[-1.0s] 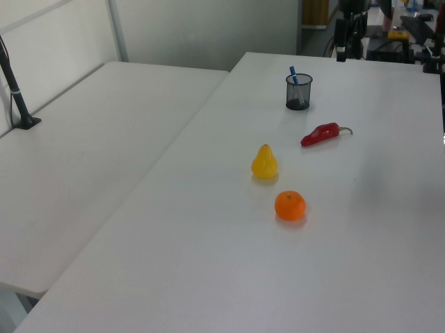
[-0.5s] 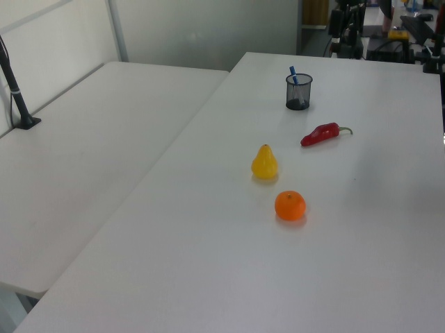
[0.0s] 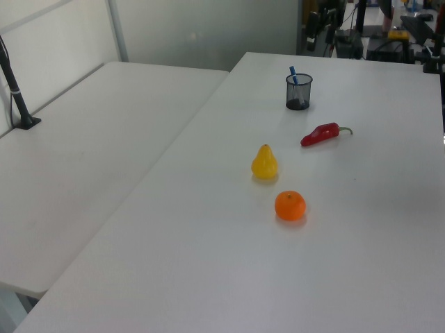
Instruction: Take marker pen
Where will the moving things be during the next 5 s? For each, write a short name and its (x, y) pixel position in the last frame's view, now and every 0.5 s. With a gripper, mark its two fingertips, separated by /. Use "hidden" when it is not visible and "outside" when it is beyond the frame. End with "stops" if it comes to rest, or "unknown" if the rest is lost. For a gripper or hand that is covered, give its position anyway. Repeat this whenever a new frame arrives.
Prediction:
blue and white marker pen: (298, 86) (298, 86) (298, 86) (298, 86) (299, 86) (298, 81) (294, 51) (297, 44) (319, 77) (336, 118) (337, 146)
gripper: (326, 45)/(309, 52) (306, 47)/(288, 54) (302, 54)/(283, 60) (301, 60)/(283, 67) (295, 67)/(286, 70) (291, 67)/(288, 68) (287, 30)/(284, 30) (286, 24)/(283, 24) (300, 62)/(297, 63) (311, 111)/(309, 113) (312, 141)/(311, 144)

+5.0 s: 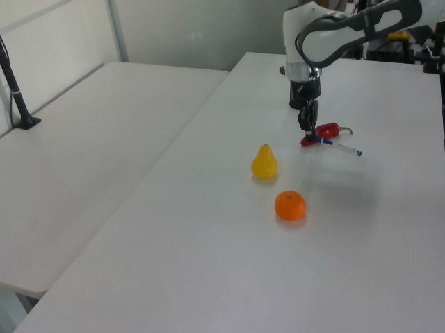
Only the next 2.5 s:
blue and white marker pen: (337, 146) (334, 155) (332, 159) (330, 165) stops
gripper: (312, 141)/(310, 143) (308, 149)/(307, 152) (308, 152)/(307, 156) (306, 143)/(303, 154) (313, 86)/(303, 96) (342, 52)/(331, 61)

